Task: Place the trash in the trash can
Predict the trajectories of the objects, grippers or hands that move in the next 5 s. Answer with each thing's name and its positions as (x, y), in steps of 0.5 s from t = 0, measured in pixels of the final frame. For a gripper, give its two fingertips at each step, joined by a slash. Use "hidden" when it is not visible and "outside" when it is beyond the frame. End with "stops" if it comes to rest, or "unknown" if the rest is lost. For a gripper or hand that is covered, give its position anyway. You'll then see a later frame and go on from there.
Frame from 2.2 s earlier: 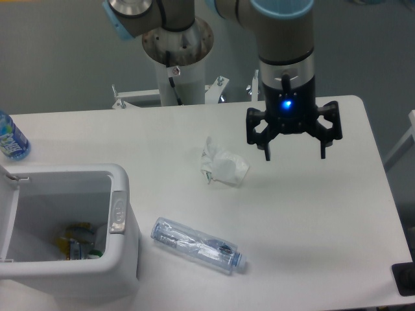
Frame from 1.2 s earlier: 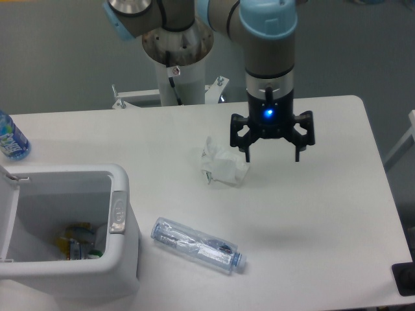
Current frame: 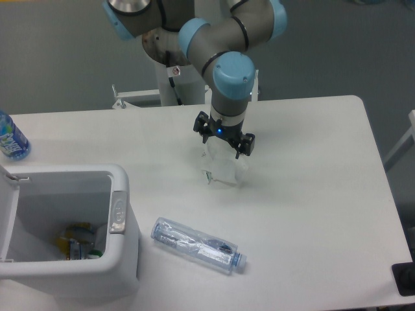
crumpled white wrapper: (223, 166) (223, 166) (223, 166) (232, 173) (244, 183) (205, 192) (127, 199) (72, 216) (71, 228) (76, 234) (80, 240)
gripper: (235, 156)/(206, 141) (242, 162)/(209, 154) (236, 165)/(211, 159) (226, 164)/(226, 164) (237, 168)/(237, 168) (245, 166)/(245, 166) (131, 168)/(131, 168) (67, 185)/(55, 182) (94, 194)/(38, 176) (213, 200)/(169, 209) (247, 224)/(218, 247)

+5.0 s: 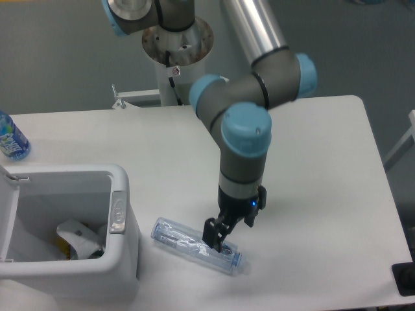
clear plastic bottle: (197, 245) (197, 245) (197, 245) (198, 234) (197, 227) (201, 226) (218, 225) (236, 218) (189, 206) (100, 197) (50, 209)
gripper: (247, 224)/(218, 247) (246, 236)/(221, 260) (244, 244)/(220, 268) (237, 248)/(219, 267) (232, 250)/(217, 265) (232, 249)/(217, 263) (251, 254)/(232, 268) (287, 235)/(260, 249) (246, 211)/(207, 222) (129, 202)/(81, 207) (77, 226)/(21, 228)

